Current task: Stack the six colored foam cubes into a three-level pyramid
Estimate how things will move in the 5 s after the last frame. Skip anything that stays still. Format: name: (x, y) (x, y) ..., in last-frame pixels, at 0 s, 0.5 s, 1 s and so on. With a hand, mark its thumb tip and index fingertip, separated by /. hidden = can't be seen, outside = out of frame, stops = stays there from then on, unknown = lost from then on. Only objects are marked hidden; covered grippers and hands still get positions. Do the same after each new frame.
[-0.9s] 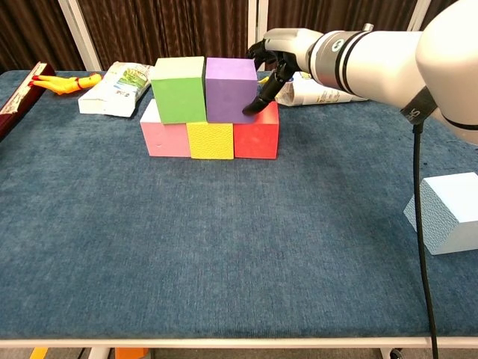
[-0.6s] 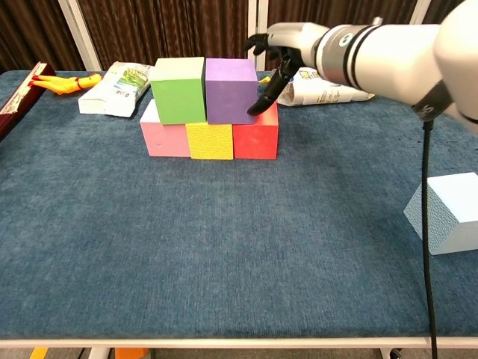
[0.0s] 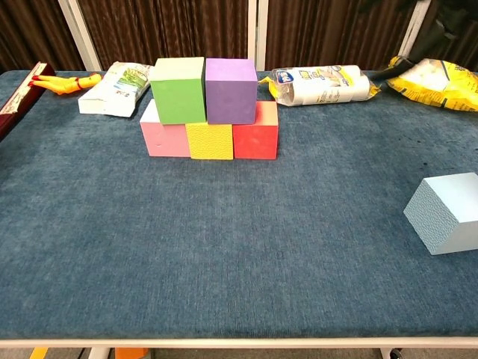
light blue foam cube: (451, 212) (451, 212) (451, 212) (447, 204) (391, 79) (284, 23) (229, 27) (216, 28) (204, 33) (200, 37) (202, 41)
left robot hand: outside outside outside outside outside (8, 88)/(14, 2) (12, 91)/(19, 5) (14, 92)/(21, 7) (9, 95)/(15, 10) (7, 97)/(12, 11) (7, 99)/(13, 13)
right robot hand: (370, 77)/(358, 9) (424, 176)/(383, 83) (459, 207)/(416, 122) (474, 222)/(421, 158) (410, 93)/(372, 32) (289, 16)/(272, 2) (230, 14)/(225, 0) (212, 18)/(210, 0) (198, 27)/(199, 4) (193, 32)/(196, 7) (197, 33)/(200, 9)

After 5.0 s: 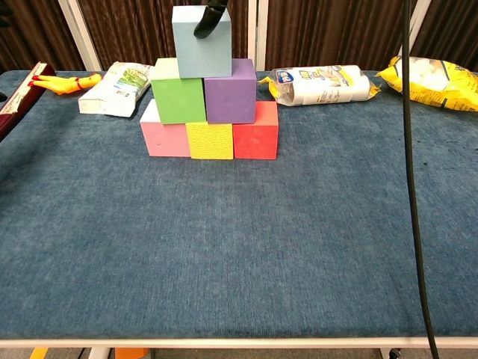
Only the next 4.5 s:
left robot hand: (6, 99)/(12, 13) (16, 103)/(25, 19) (61, 116)/(75, 40) (111, 133)/(125, 68) (152, 149)/(163, 93) (161, 154)/(170, 100) (163, 154)/(171, 101) (166, 156)/(173, 102) (129, 140)/(137, 80) outside
right robot hand: (196, 34)/(199, 10) (202, 20)/(205, 0) outside outside (405, 18)/(416, 0) (406, 25)/(418, 0) (407, 28)/(419, 0) (410, 30)/(422, 0) (433, 19)/(444, 0) outside

